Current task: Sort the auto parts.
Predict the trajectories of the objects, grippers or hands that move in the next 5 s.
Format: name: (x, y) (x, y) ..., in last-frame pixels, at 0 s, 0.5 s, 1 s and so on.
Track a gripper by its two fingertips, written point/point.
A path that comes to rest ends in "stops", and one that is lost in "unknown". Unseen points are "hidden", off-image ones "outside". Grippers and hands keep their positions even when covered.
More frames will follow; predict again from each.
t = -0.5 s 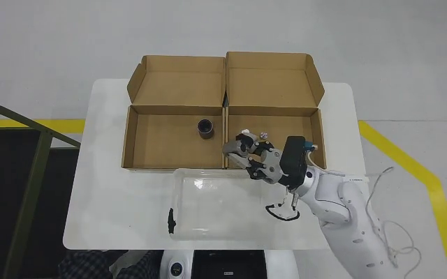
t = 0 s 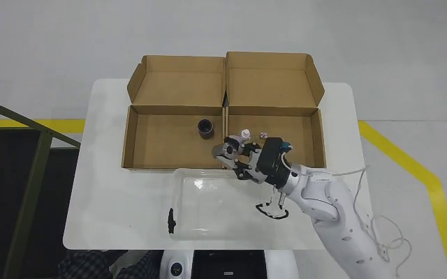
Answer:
silver metal cylindrical part: (227, 149) hidden hidden hidden hidden hidden hidden hidden (202, 151) stops
robot's right gripper: (217, 154)/(224, 141) (201, 151)/(208, 139) (197, 148)/(203, 136) (196, 150)/(200, 139) (195, 151)/(200, 140) (195, 154)/(199, 143) (194, 156)/(199, 141) (186, 152)/(191, 136) (193, 146)/(202, 125) (243, 144)/(260, 121) (276, 163)/(314, 128)

